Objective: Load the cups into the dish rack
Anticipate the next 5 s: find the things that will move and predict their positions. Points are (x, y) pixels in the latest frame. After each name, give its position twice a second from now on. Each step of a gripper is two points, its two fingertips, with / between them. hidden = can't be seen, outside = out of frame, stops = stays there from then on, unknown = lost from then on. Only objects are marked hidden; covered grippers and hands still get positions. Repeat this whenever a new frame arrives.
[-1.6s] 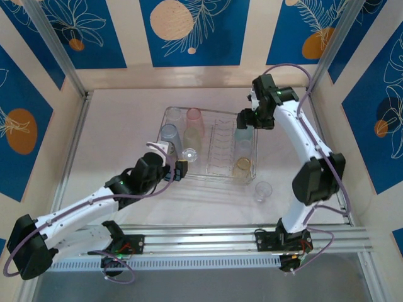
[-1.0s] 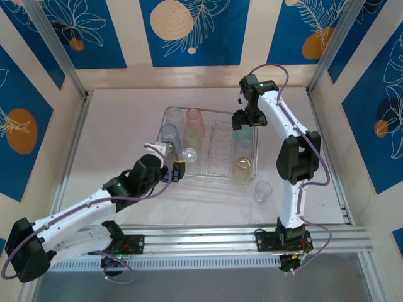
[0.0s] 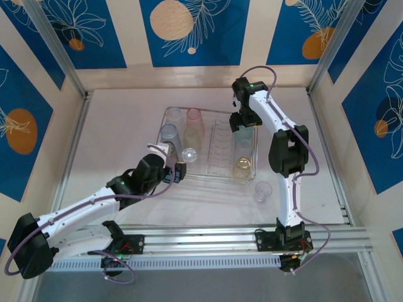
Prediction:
robot's right gripper: (238, 131)/(252, 127) (239, 128)/(251, 125) (239, 127)/(251, 124) (236, 128)/(252, 125) (234, 131)/(254, 126) (238, 142)/(256, 138) (235, 147)/(251, 142) (235, 148)/(250, 142) (237, 147)/(248, 142) (239, 145)/(249, 141) (240, 141)/(250, 138)

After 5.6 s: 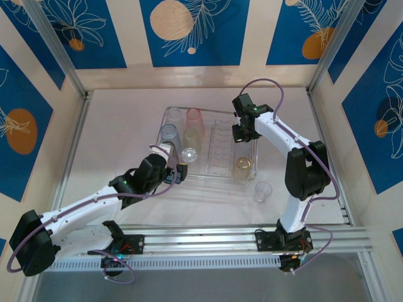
robot's right gripper: (240, 138)/(250, 136) (237, 139)/(252, 135) (238, 140)/(256, 136) (234, 160)/(251, 154) (236, 164)/(251, 158) (237, 165)/(250, 158) (238, 167)/(249, 160) (237, 166)/(250, 157) (237, 165)/(251, 155) (236, 166)/(250, 158) (238, 167)/(249, 161)

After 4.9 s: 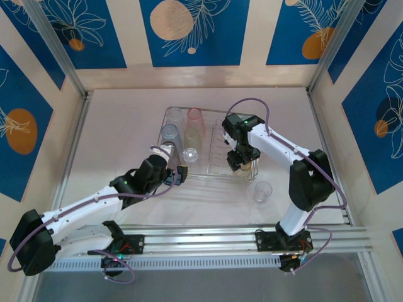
amber glass: (242, 170) (243, 167) (242, 163) (242, 162) (242, 159) (243, 156) stops
robot's left gripper: (162, 162)/(183, 167) (162, 162)/(183, 167) (162, 162)/(183, 167) (162, 162)/(183, 167) (162, 162)/(183, 167) (162, 162)/(184, 168) (173, 162)/(192, 169) (234, 174)/(252, 182) (248, 180)/(264, 186) (242, 189)/(257, 196) (249, 186)/(260, 192)
robot's right gripper: (237, 167)/(249, 161) (240, 161)/(251, 155) (240, 156)/(250, 151) (239, 156)/(250, 151) (238, 150)/(249, 146) (235, 149)/(253, 143) (259, 139)/(277, 140) (273, 155)/(289, 161) (279, 154)/(294, 161) stops

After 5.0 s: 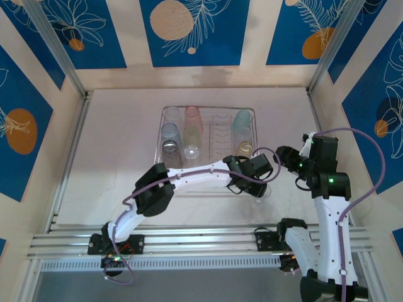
clear faceted glass: (262, 193) (258, 194) (248, 184) (231, 158) (221, 142) (221, 143) (221, 143) (224, 146) (238, 156) (243, 163) (242, 165)
robot's left gripper: (249, 186)/(260, 192) (258, 190)/(259, 190) (247, 177)/(247, 177) (210, 142)/(210, 142) (208, 139)/(208, 139) (208, 139)/(208, 139) (209, 141)/(209, 141) (209, 142)/(209, 142) (201, 152)/(210, 154) (202, 154)/(213, 156) (191, 154)/(206, 159)
robot's right gripper: (278, 153)/(292, 160) (280, 153)/(295, 161) (275, 142)/(294, 150) (253, 126)/(261, 128) (229, 132)/(233, 133) (232, 132)/(234, 132) (222, 141)/(223, 141) (222, 142)/(222, 142) (236, 134)/(236, 134) (238, 141)/(238, 141) (241, 151)/(249, 152)

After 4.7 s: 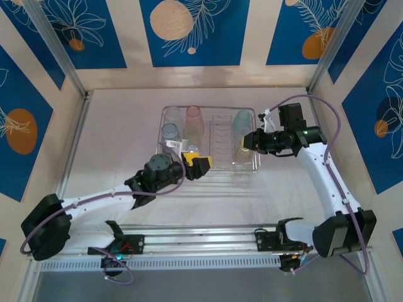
amber glass: (244, 153) (244, 153) (244, 153) (244, 153) (244, 153) (244, 153) (244, 152) (246, 147) (250, 142) (253, 137) (236, 136)
robot's left gripper: (198, 154)/(210, 158) (188, 154)/(204, 159) (182, 156)/(198, 162) (179, 157)/(196, 163) (179, 160)/(195, 166) (178, 161)/(195, 167) (178, 161)/(195, 169) stops
robot's right gripper: (242, 145)/(244, 145) (243, 151)/(251, 152) (248, 154)/(255, 156) (246, 156)/(253, 157) (242, 158)/(253, 159) (241, 156)/(255, 156) (237, 150)/(252, 150) (237, 150)/(250, 149) (240, 144)/(252, 143) (254, 133)/(267, 133) (234, 132)/(246, 130)

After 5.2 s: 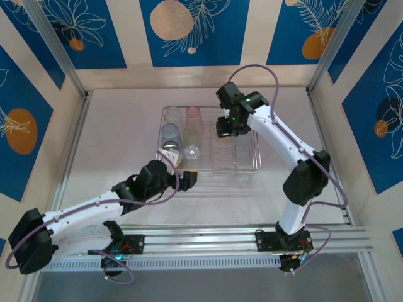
amber glass: (225, 135) (221, 138) (214, 140) (210, 145) stops
robot's left gripper: (178, 163)/(195, 171) (176, 162)/(194, 169) (176, 162)/(194, 170) (176, 163)/(194, 170) (177, 164)/(195, 172) (177, 165)/(194, 172) (176, 164)/(194, 172) (177, 164)/(195, 174) (177, 165)/(195, 175) (194, 165)/(206, 171) (203, 163)/(213, 169)
robot's right gripper: (224, 133)/(235, 131) (218, 137)/(229, 134) (217, 137)/(234, 133) (232, 137)/(248, 136) (244, 152)/(254, 153) (243, 158)/(253, 158) (243, 160)/(254, 160) (245, 160)/(253, 160) (246, 162)/(254, 163) (247, 164)/(257, 164) (248, 165)/(258, 165)

